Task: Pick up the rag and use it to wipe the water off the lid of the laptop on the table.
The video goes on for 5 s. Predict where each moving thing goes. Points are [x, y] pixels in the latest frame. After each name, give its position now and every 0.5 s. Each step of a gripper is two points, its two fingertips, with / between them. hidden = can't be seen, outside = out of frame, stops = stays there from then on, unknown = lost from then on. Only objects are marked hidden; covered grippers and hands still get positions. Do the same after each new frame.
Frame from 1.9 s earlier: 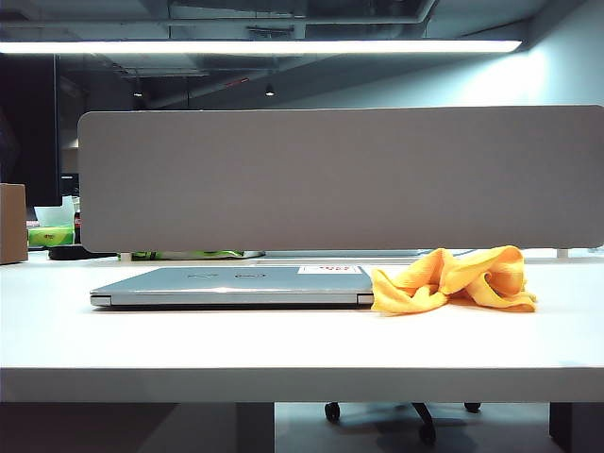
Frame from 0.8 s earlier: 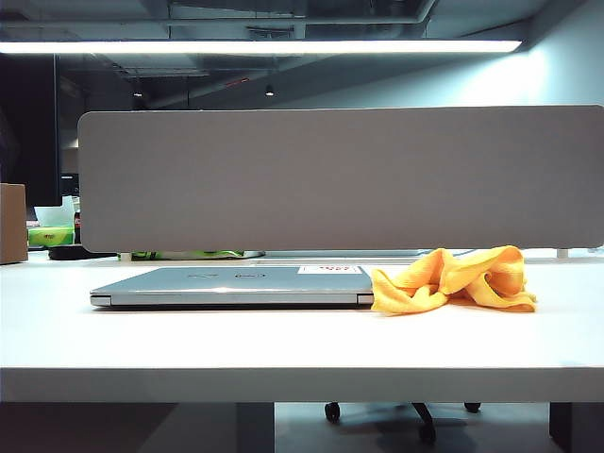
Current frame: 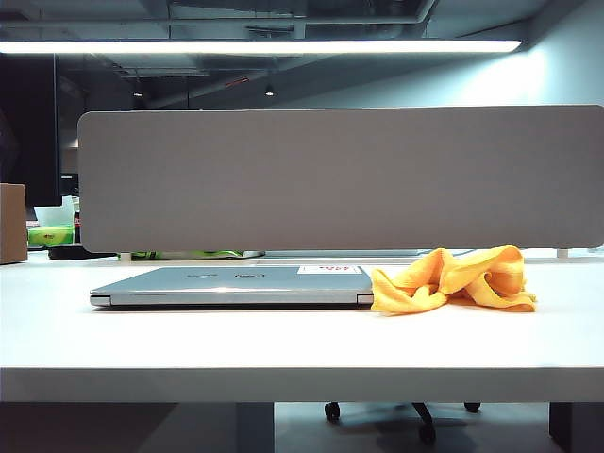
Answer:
yellow rag: [455, 281] [455, 281] [455, 281] [455, 281] [455, 281] [399, 190] [274, 128] [223, 221] [179, 249] [220, 248] [207, 243]
robot's right gripper: outside outside outside [482, 218]/[544, 223] [450, 260]/[507, 262] [424, 217]/[425, 218] [292, 83]/[294, 84] [207, 221]/[209, 221] [128, 250]/[130, 250] [247, 237]/[249, 237] [217, 228]/[220, 228]

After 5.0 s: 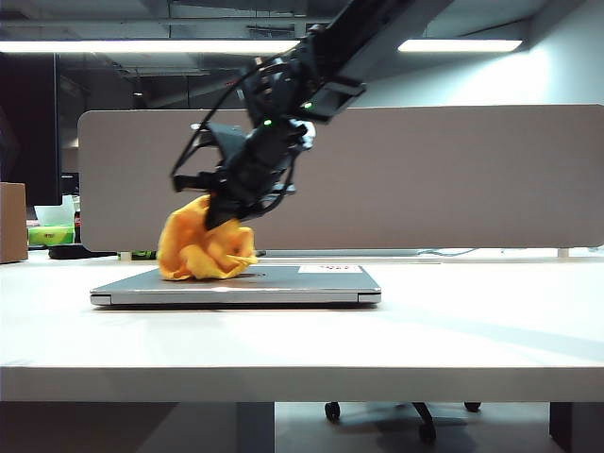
yellow rag: [203, 243] [186, 259] [290, 244] [382, 186] [437, 204] [438, 271] stops
robot's right gripper: [210, 230]/[212, 229] [186, 279]/[188, 279] [320, 256]/[322, 255] [382, 109]/[384, 108] [436, 111]/[491, 93] outside outside outside outside outside outside

